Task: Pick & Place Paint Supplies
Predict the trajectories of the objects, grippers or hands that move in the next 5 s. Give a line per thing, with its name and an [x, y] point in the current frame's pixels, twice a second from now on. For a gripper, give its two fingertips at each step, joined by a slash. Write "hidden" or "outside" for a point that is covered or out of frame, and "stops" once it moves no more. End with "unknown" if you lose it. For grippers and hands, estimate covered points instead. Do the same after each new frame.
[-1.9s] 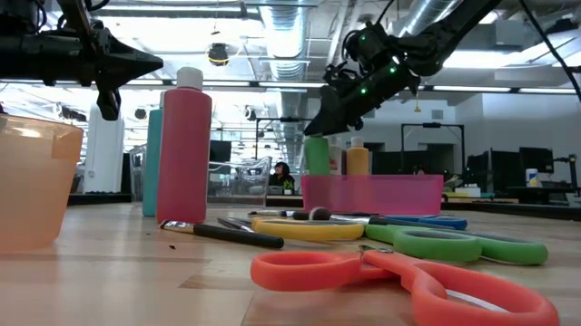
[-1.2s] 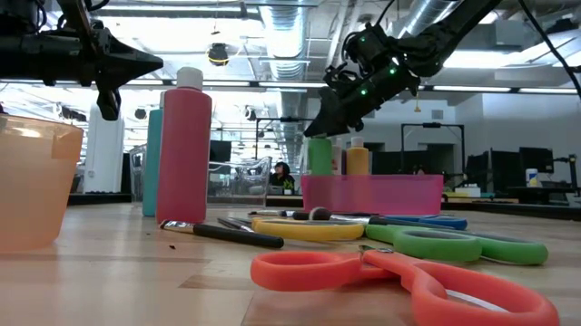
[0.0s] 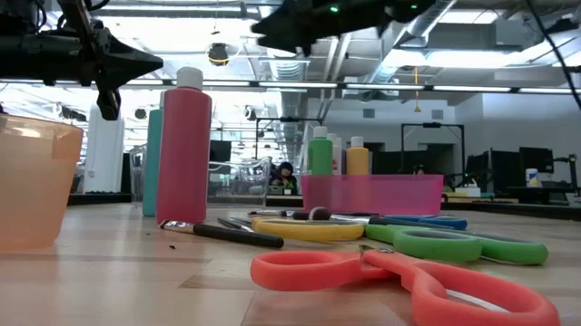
teal paint bottle: [163, 157] [163, 157] [163, 157] [162, 157] [162, 157] [162, 157] hidden [254, 116] [325, 95] [359, 139] [357, 163]
robot's right gripper: [250, 28]/[255, 41] [175, 30]/[179, 48] [160, 74]/[164, 88] [163, 92]/[166, 104] [166, 97]/[169, 104] [173, 103]/[175, 109] [203, 101]/[204, 108] [242, 59]/[241, 67] [329, 56]/[329, 62] [354, 104]/[357, 108] [349, 127]/[352, 129]

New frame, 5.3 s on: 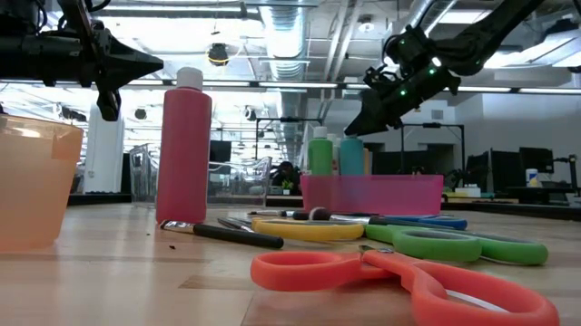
robot's right gripper: [343, 133]/[347, 135] [342, 136]/[347, 138] [341, 136]/[347, 138] [340, 118]/[348, 121] [323, 40]/[323, 51] [259, 25]/[255, 41] outside/[184, 18] [178, 48]/[169, 68] [179, 44]/[171, 64] [185, 63]/[178, 80] [185, 73]/[177, 86]

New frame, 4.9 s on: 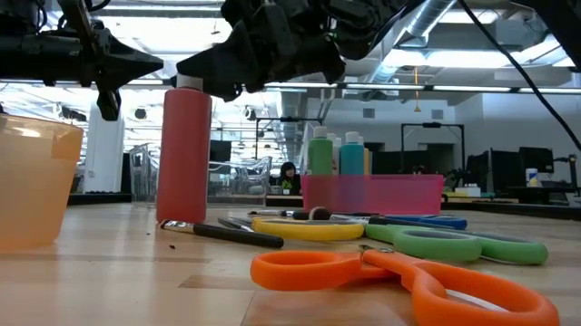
pinkish-red paint bottle: [184, 149] [184, 149] [245, 111] [306, 73] [354, 78] [364, 131] [348, 155] [342, 167] stops
robot's right gripper: [184, 67]/[177, 81] [184, 76]/[179, 84] [192, 54]/[189, 63] outside/[282, 3] [359, 42]/[360, 47] [353, 101]/[356, 104] [337, 117]/[340, 120] [329, 132]/[333, 135] [328, 131]/[333, 134] [328, 131]/[333, 134] [318, 112]/[326, 117]

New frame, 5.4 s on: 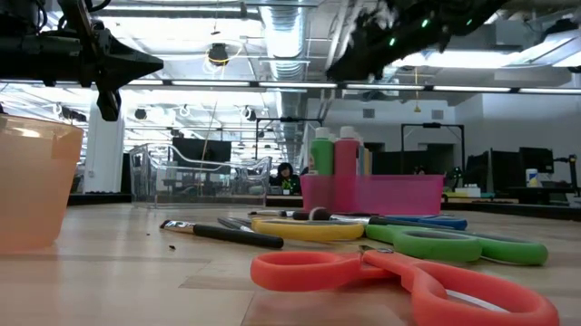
robot's left gripper: [165, 66]/[164, 65] [165, 66]/[164, 65] [165, 66]/[164, 65] [165, 66]/[164, 65] [165, 66]/[164, 65] [165, 66]/[164, 65] [165, 66]/[164, 65] [165, 67]/[165, 67] [167, 74]/[167, 73] stops
robot's right gripper: [323, 73]/[330, 79] [378, 0]/[382, 12] [424, 33]/[426, 52] [458, 78]/[457, 94] [472, 127]/[463, 138] [449, 184]/[433, 184] [456, 176]/[439, 175] [442, 166]/[438, 167] [435, 184]/[444, 185] [446, 199]/[463, 200] [443, 207]/[463, 206]

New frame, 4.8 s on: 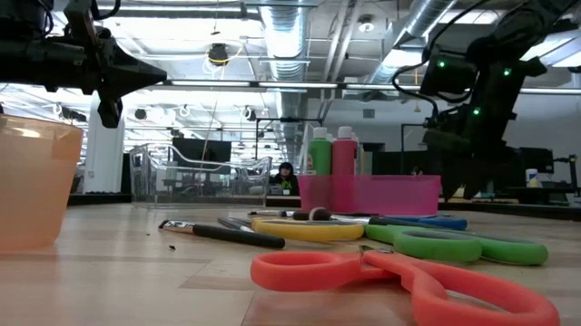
thin black paintbrush: hidden hidden [419, 217] [438, 218] [438, 218] [439, 218] [446, 218] [457, 219] stops
robot's right gripper: [444, 198]/[463, 199] [434, 218]/[453, 217] [458, 217]/[478, 219] [458, 205]/[480, 212] [454, 202]/[466, 205] [457, 226]/[457, 223] [468, 232]/[468, 231] [470, 218]/[470, 218] [460, 187]/[460, 187] [501, 204]/[501, 207] [521, 235]/[518, 232]

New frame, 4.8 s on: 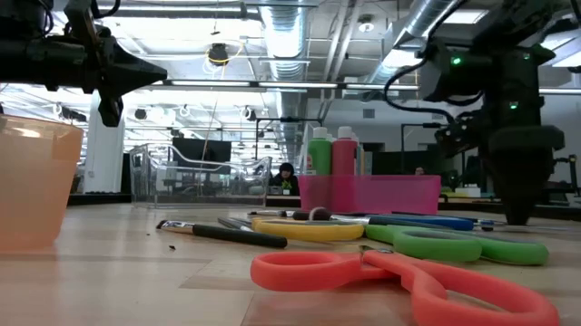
thin black paintbrush: [460, 218] [454, 211] [440, 189] [407, 135] [371, 83] [343, 55] [339, 44] [338, 40] [326, 35] [264, 48] [218, 122]
robot's left gripper: [168, 76]/[168, 75] [169, 79]/[169, 78] [169, 60]/[169, 59] [172, 33]/[170, 27] [231, 56]/[236, 27] [296, 40]/[298, 8] [331, 46]/[334, 15] [338, 36]/[340, 25] [337, 30]/[337, 29] [264, 45]/[264, 44] [217, 130]/[217, 130]
robot's right gripper: [523, 234]/[518, 232] [520, 233]/[520, 233] [488, 193]/[488, 193] [442, 149]/[442, 149] [387, 97]/[387, 97] [362, 69]/[362, 69] [358, 64]/[358, 64] [357, 61]/[357, 61] [357, 61]/[357, 62] [375, 31]/[376, 38] [372, 41]/[373, 47]

